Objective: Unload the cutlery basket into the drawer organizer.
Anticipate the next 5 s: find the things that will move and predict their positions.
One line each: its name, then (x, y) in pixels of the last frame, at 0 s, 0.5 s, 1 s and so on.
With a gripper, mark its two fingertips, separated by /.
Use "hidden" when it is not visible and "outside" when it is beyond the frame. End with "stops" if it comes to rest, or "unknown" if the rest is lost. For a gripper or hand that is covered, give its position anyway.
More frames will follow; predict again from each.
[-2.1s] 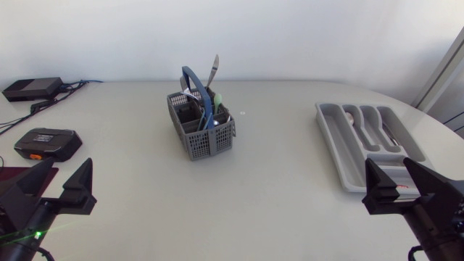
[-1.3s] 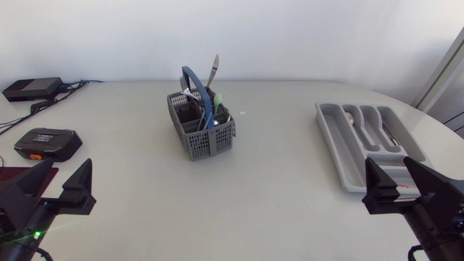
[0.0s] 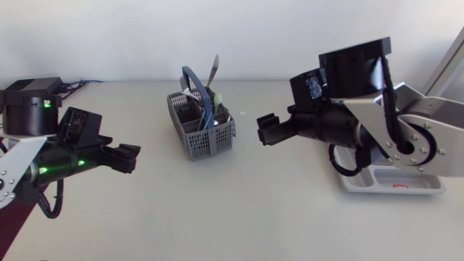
gray cutlery basket with blue handle: (202, 123) (202, 123) (202, 123) (200, 124) (213, 144) (219, 149) stops
light blue chopstick: (205, 130) (205, 130) (205, 130) (207, 130) (220, 151) (225, 156) stops
light blue chopstick: (199, 128) (199, 128) (199, 128) (200, 130) (217, 152) (223, 157) (223, 157) hidden hidden hidden hidden
silver table knife: (194, 104) (194, 104) (194, 104) (190, 105) (201, 123) (205, 128) stops
robot's left gripper: (112, 138)/(142, 149) (130, 137)/(157, 149) (136, 131)/(162, 144) (142, 133)/(168, 148) (158, 144)/(183, 162) (180, 142)/(204, 165) (221, 136)/(243, 167) (244, 144)/(257, 167) (249, 154)/(257, 169) (248, 141)/(257, 156) (244, 139)/(253, 154)
robot's right gripper: (257, 123)/(290, 111) (213, 109)/(243, 96) (195, 106)/(216, 97) (204, 104)/(209, 102) (228, 126)/(233, 123) (234, 124)/(255, 113) (273, 138)/(298, 126) (280, 147)/(305, 134) stops

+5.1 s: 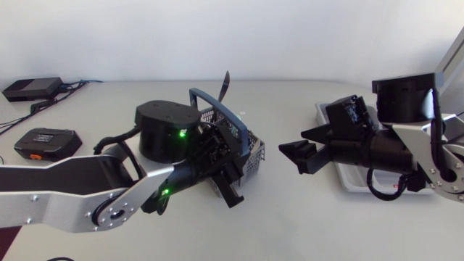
light blue chopstick: (225, 156) (225, 156) (225, 156) (225, 156) (224, 152) (227, 129) (237, 108) (242, 121) (239, 125) (252, 130) (310, 126)
robot's left gripper: (244, 141)/(252, 156) (246, 150)/(254, 164) (251, 146)/(259, 160) (253, 147)/(256, 152) (245, 130)/(246, 131) (241, 110)/(241, 111) (243, 61)/(244, 61) (248, 81)/(248, 81) (244, 80)/(245, 80) (224, 48)/(244, 44) (183, 72)/(203, 78)
robot's right gripper: (278, 149)/(302, 136) (277, 150)/(301, 137) (277, 150)/(301, 137) (277, 149)/(301, 136) (276, 152)/(300, 138) (273, 153)/(297, 139) (257, 142)/(280, 125) (230, 142)/(253, 123) (235, 140)/(239, 136) (239, 155)/(239, 155) (313, 131)/(314, 131)

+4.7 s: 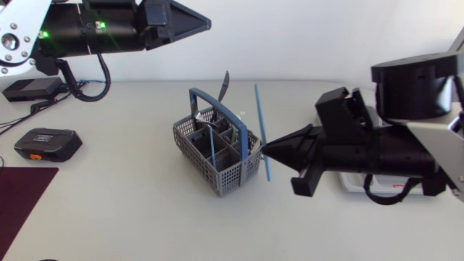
light blue chopstick: (262, 133) (341, 122) (349, 136) (342, 154) (340, 157) stops
light blue chopstick: (214, 154) (214, 154) (214, 154) (214, 154) (214, 154) (214, 154) (208, 141) (193, 109) (205, 113) (233, 138) (244, 143)
robot's left gripper: (196, 30)/(217, 22) (182, 92)/(202, 105) (183, 116)/(200, 136) (183, 123)/(199, 146) (199, 133)/(211, 154) (210, 129)/(219, 141) (217, 137)/(217, 138) (199, 93)/(200, 93) (202, 79)/(202, 80) (238, 111)/(238, 111) (250, 114)/(251, 114)
robot's right gripper: (260, 152)/(260, 151) (337, 135)/(338, 135) (347, 145)/(348, 145) (338, 152)/(348, 152) (332, 147)/(354, 146) (320, 154)/(343, 151) (316, 151)/(339, 148) (310, 149)/(334, 143) (292, 133)/(318, 119) (256, 158)/(279, 138) (241, 163)/(255, 150)

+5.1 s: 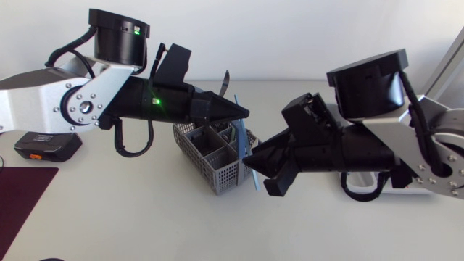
gray cutlery basket with blue handle: (218, 148) (218, 148) (218, 148) (218, 148) (218, 148) (218, 148) (218, 148) (217, 148) (214, 153) (208, 166) (208, 167)
light blue chopstick: (246, 143) (245, 144) (273, 145) (319, 147) (349, 152) (348, 158) stops
silver table knife: (205, 126) (205, 126) (205, 126) (205, 126) (205, 126) (205, 126) (205, 126) (206, 126) (210, 131) (220, 148) (221, 149)
robot's left gripper: (250, 114)/(251, 114) (248, 114)/(254, 115) (206, 51)/(222, 42) (160, 78)/(177, 79) (152, 123)/(172, 136) (153, 130)/(174, 142) (162, 132)/(176, 139) (173, 132)/(174, 133) (182, 127)/(182, 127) (199, 126)/(199, 126) (157, 105)/(157, 105)
robot's right gripper: (242, 163)/(252, 153) (243, 161)/(245, 160) (262, 168)/(263, 168) (336, 149)/(337, 149) (347, 154)/(348, 154) (342, 155)/(357, 154) (300, 140)/(315, 135) (264, 137)/(265, 137) (250, 155)/(250, 155) (237, 189)/(238, 189) (285, 160)/(285, 160)

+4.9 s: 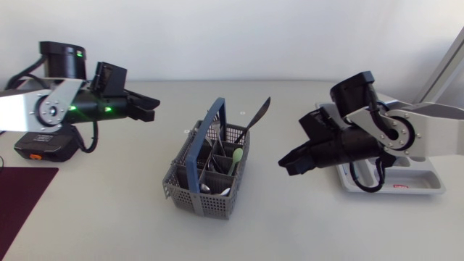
gray cutlery basket with blue handle: (208, 167) (208, 167) (208, 167) (208, 167) (217, 162) (226, 158) (227, 156) stops
silver table knife: (221, 149) (221, 149) (221, 149) (221, 149) (234, 152) (248, 155) (246, 158) (241, 162) stops
robot's left gripper: (161, 102)/(161, 102) (154, 154)/(154, 154) (168, 191)/(168, 191) (176, 197)/(176, 197) (181, 185)/(181, 185) (185, 161)/(185, 161) (186, 145)/(186, 145) (171, 130)/(171, 130) (185, 135)/(188, 139) (225, 168)/(231, 178) (240, 164)/(247, 173)
robot's right gripper: (279, 166)/(279, 165) (278, 144)/(279, 144) (264, 131)/(264, 131) (248, 132)/(248, 132) (246, 138)/(247, 138) (264, 154)/(264, 155) (267, 166)/(267, 166) (274, 162)/(276, 162) (285, 164)/(291, 162) (291, 167)/(303, 162) (292, 168)/(304, 163)

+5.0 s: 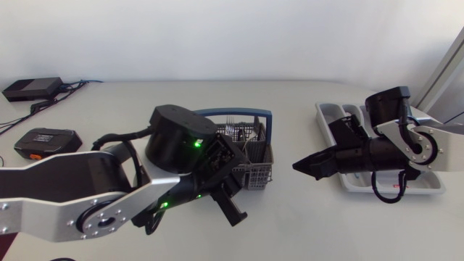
silver table knife: (241, 162) hidden (241, 162) (240, 161) (240, 161) (239, 156) (235, 138) (232, 119) (232, 112) (238, 123) (244, 135)
robot's left gripper: (240, 164)/(247, 173) (239, 156)/(248, 169) (235, 150)/(246, 164) (238, 155)/(245, 164) (242, 149)/(245, 152) (249, 149)/(250, 150) (242, 139)/(242, 139) (240, 102)/(240, 102) (235, 81)/(235, 81) (247, 99)/(247, 99) (250, 115)/(250, 115)
robot's right gripper: (292, 168)/(304, 163) (292, 168)/(305, 164) (294, 170)/(306, 166) (295, 173)/(307, 168) (295, 173)/(307, 168) (295, 173)/(307, 168) (292, 175)/(305, 169) (287, 172)/(303, 159) (277, 171)/(294, 151) (255, 187)/(267, 158) (242, 195)/(251, 166)

